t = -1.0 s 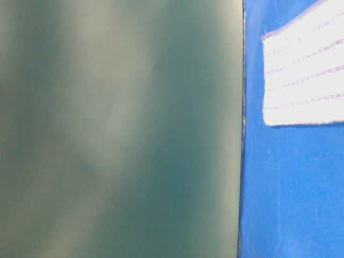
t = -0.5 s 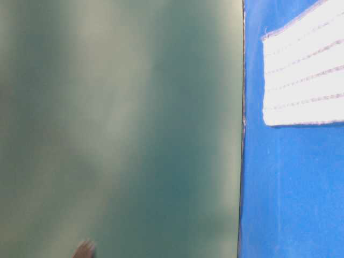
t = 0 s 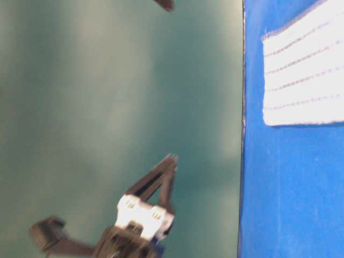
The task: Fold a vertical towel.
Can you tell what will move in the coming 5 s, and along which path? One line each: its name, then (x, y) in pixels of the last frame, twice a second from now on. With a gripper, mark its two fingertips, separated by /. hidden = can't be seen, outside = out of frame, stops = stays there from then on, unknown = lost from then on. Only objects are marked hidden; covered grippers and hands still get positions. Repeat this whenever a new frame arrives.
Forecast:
white towel with blue stripes: (309, 71) (309, 71) (309, 71) (308, 71) (303, 73) (297, 73) (280, 73) (283, 68) (306, 64) (324, 62) (323, 62)
left gripper: (170, 155)/(176, 157) (232, 124)/(236, 126) (271, 108)/(275, 111) (268, 112)/(271, 115) (252, 112)/(255, 114) (245, 107)/(248, 109) (209, 116)/(214, 119) (226, 113)/(233, 116) (285, 109)/(293, 113) (333, 106)/(342, 111) (339, 109)/(343, 115)
right gripper: (169, 10)/(173, 8) (237, 37)/(241, 34) (269, 47)/(272, 44) (266, 46)/(269, 43) (244, 55)/(247, 52) (230, 58)/(233, 54) (197, 45)/(201, 41) (208, 14)/(213, 10) outside outside outside

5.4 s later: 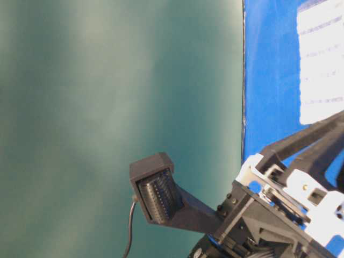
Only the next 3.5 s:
left gripper: (343, 111)/(343, 117) (303, 119)/(342, 126) (159, 171)/(171, 194) outside outside outside outside outside

